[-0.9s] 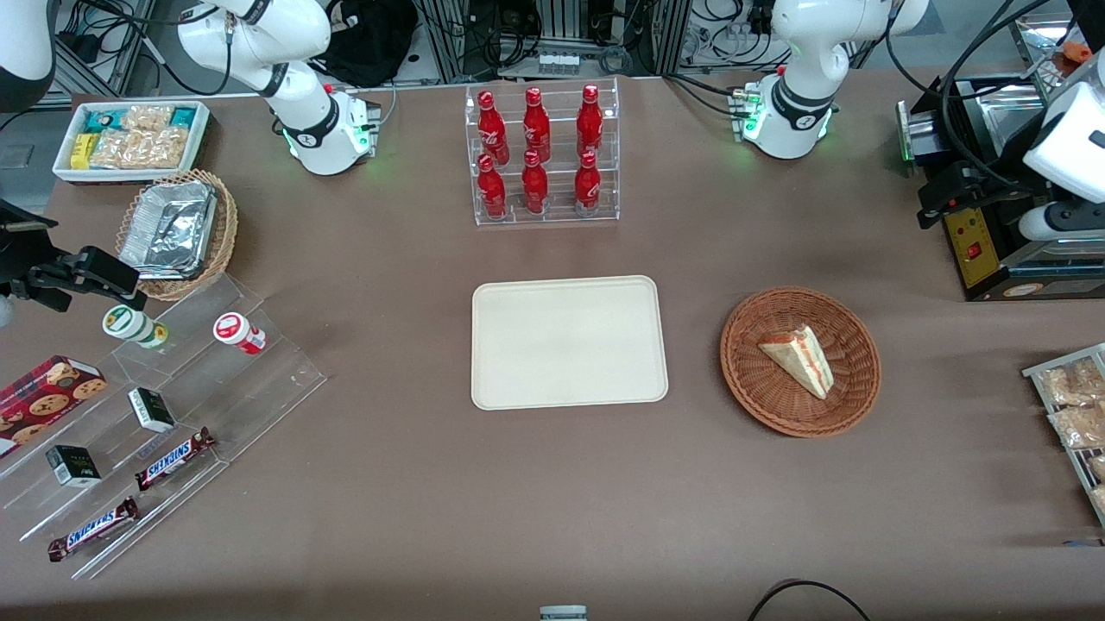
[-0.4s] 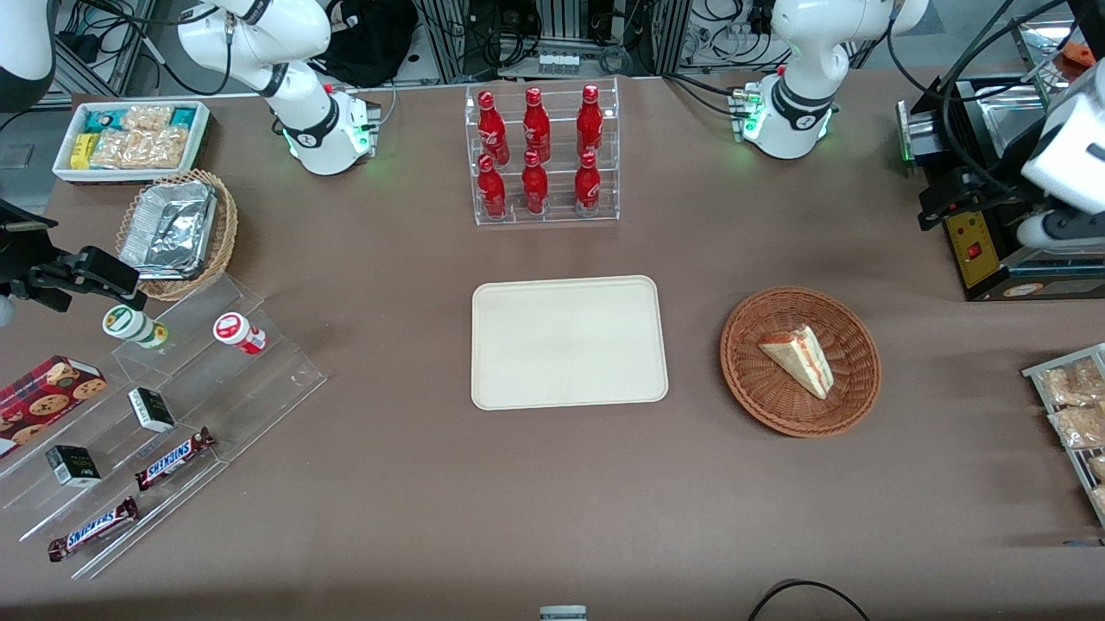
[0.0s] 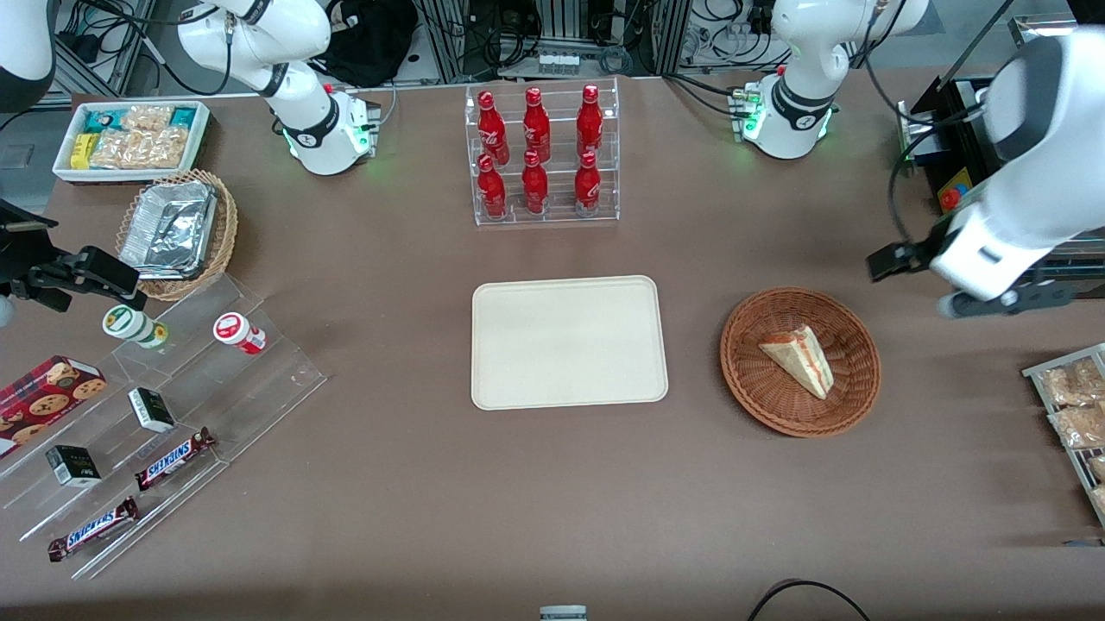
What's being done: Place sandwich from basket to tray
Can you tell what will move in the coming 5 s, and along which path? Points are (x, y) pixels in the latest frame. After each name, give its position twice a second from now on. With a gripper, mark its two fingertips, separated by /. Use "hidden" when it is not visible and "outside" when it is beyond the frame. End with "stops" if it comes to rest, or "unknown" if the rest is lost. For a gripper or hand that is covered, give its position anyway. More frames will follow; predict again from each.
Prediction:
triangular sandwich: (799, 359) (799, 359) (799, 359) (799, 359) (799, 359) (807, 354) (811, 348) (700, 343) (607, 333) (576, 332) (563, 331)
gripper: (873, 278)/(936, 270) (809, 319)/(857, 301) (795, 333)/(832, 306) (781, 348)/(815, 321) (781, 358)/(808, 336) (792, 358)/(800, 352) (808, 336)/(817, 330) (691, 314)/(699, 312) (599, 307)/(606, 306) (568, 308)/(576, 308) (559, 312)/(566, 312)

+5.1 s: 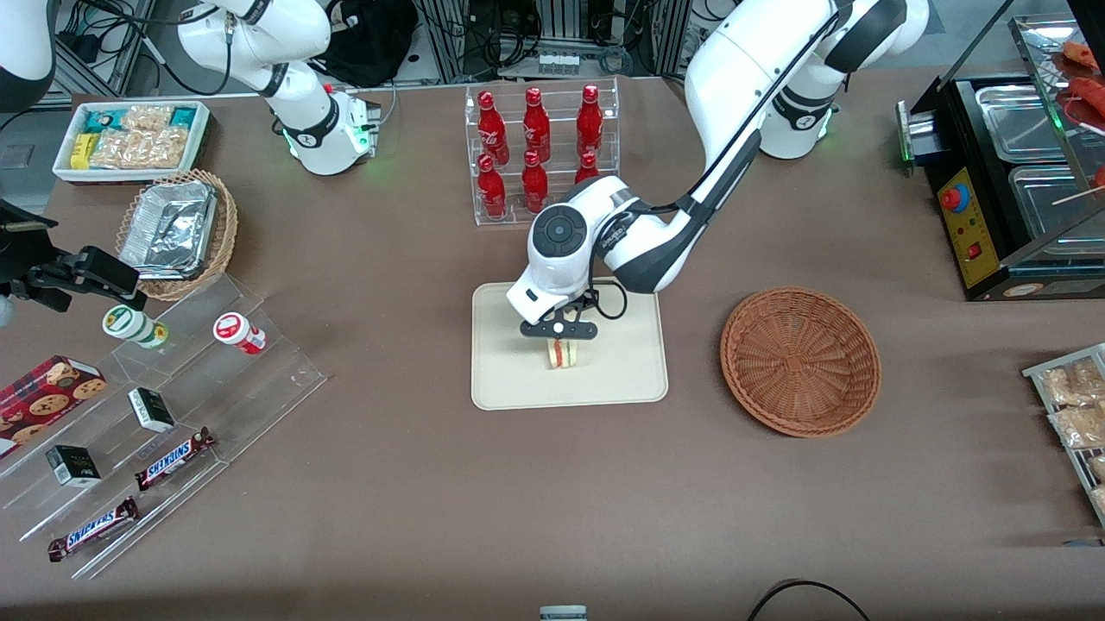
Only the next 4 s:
gripper: (558, 312)/(565, 312) (561, 312)/(568, 313) (549, 313)/(577, 313) (557, 303)/(609, 302) (683, 281)/(745, 265) (803, 228)/(872, 210) (888, 189)/(963, 178) (919, 192)/(992, 184) (940, 216)/(1018, 209)

